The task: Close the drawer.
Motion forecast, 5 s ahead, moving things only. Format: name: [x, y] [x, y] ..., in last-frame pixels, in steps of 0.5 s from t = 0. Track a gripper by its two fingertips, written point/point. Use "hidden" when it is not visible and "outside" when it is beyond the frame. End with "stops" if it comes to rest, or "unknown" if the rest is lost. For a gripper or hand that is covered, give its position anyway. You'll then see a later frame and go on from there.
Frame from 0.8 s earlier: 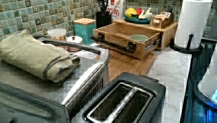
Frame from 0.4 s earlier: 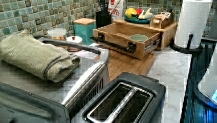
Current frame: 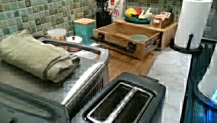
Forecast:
wooden drawer with black handle: [126, 39] [126, 39] [126, 39] [126, 39] [126, 39] [126, 39] [127, 39] [130, 37] [136, 34] [142, 32] [143, 32]
black robot gripper: [101, 17]/[103, 17] [93, 23]/[94, 23] [89, 34]/[91, 34] [97, 45]/[99, 45] [99, 48]/[101, 48] [100, 48]/[102, 48] [105, 45]/[107, 45] [110, 43]/[112, 42] [118, 39]/[120, 39] [125, 36]/[127, 36] [126, 36]/[128, 35]

